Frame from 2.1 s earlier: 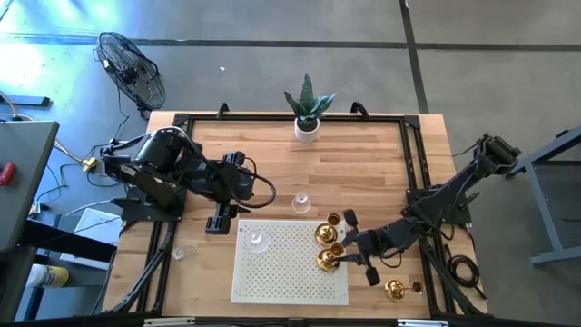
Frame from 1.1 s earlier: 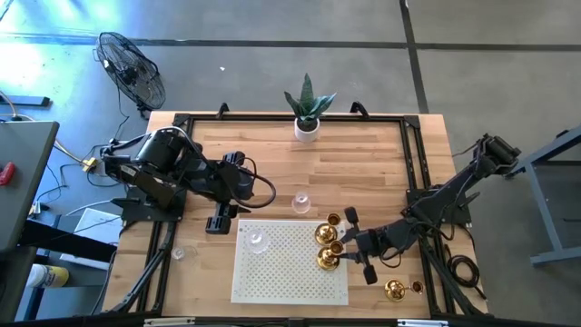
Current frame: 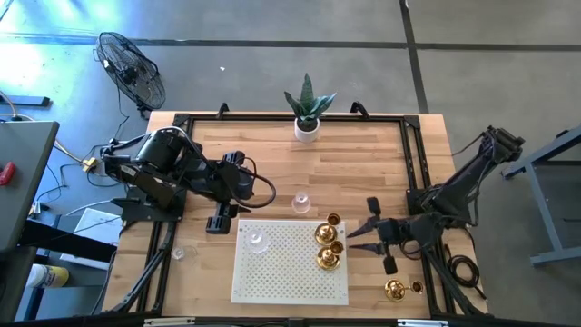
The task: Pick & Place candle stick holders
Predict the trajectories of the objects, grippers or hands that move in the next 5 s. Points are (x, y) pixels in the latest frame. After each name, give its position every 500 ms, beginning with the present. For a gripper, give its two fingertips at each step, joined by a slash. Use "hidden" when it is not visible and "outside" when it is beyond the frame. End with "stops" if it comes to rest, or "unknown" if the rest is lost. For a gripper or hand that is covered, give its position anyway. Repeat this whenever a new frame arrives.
robot's left gripper: (253, 195)/(251, 211) (248, 211)/(244, 225) (220, 255)/(215, 271) (198, 270)/(199, 284) (188, 258)/(195, 270) (175, 256)/(184, 266) (175, 254)/(183, 264) (178, 258)/(185, 268) (178, 254)/(185, 263) (178, 256)/(184, 266) (181, 254)/(185, 261)

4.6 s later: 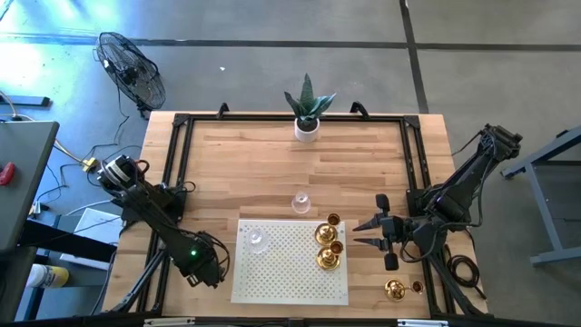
clear glass candle holder: hidden hidden hidden hidden hidden hidden (206, 282) (218, 268) (239, 256) (245, 271) (248, 271)
robot's left gripper: (179, 255)/(185, 264) (181, 253)/(183, 257) (179, 236)/(179, 238) (190, 241)/(191, 243) (183, 258)/(183, 260) (186, 276)/(186, 278) (190, 277)/(190, 279) (208, 262)/(208, 264) (231, 245)/(230, 247) (233, 262)/(232, 264) (237, 263)/(235, 264)

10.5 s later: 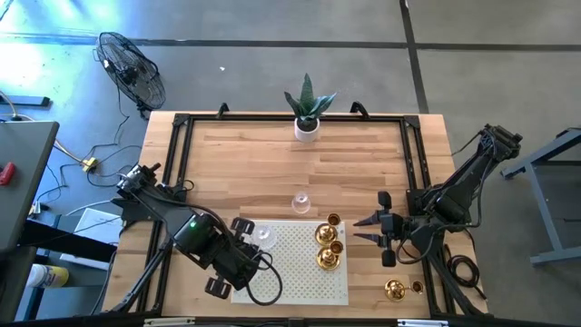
robot's left gripper: (246, 261)/(244, 265) (247, 261)/(245, 265) (248, 258)/(245, 269) (248, 263)/(244, 275) (250, 262)/(246, 274) (254, 261)/(249, 274) (257, 224)/(254, 237) (265, 155)/(268, 168) (281, 156)/(282, 167) (281, 163)/(282, 174) (277, 166)/(278, 177)
robot's right gripper: (354, 234)/(353, 226) (354, 235)/(353, 227) (354, 235)/(353, 227) (354, 235)/(353, 227) (354, 235)/(353, 227) (354, 235)/(354, 227) (354, 235)/(354, 227) (354, 235)/(354, 227) (354, 235)/(354, 227) (361, 229)/(361, 222) (394, 246)/(391, 240)

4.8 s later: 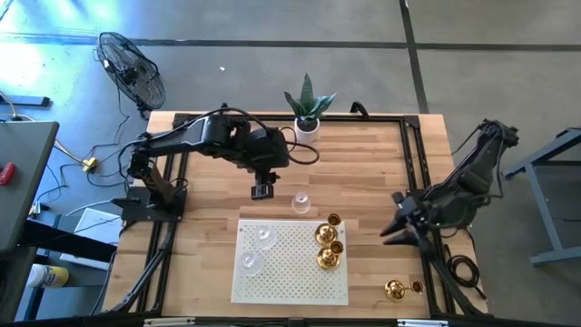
robot's right gripper: (382, 244)/(379, 237) (398, 249)/(397, 245) (399, 259)/(402, 257) (413, 265)/(418, 264) (416, 280)/(422, 277) (413, 284)/(419, 281) (402, 291)/(408, 287) (400, 299)/(404, 294) (392, 304)/(396, 300) (409, 296)/(415, 292) (413, 293)/(420, 290)

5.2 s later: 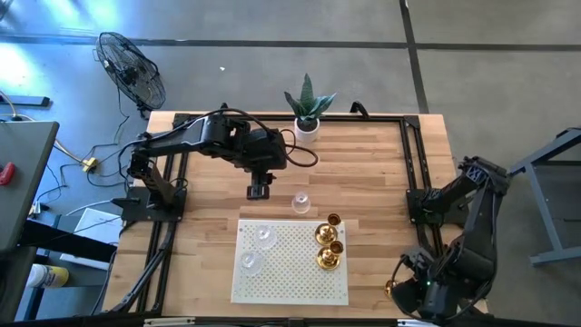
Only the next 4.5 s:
gold candlestick holder: (403, 290) (403, 290) (403, 290) (403, 290) (403, 290) (402, 290) (397, 293) (390, 299) (378, 297) (368, 294)
robot's right gripper: (413, 294)/(419, 290) (412, 294)/(419, 290) (406, 294)/(413, 290) (408, 290)/(410, 289) (410, 289)/(410, 288) (410, 287)/(411, 287) (409, 290)/(409, 289) (409, 297)/(410, 296) (404, 293)/(404, 293) (394, 286)/(394, 286)

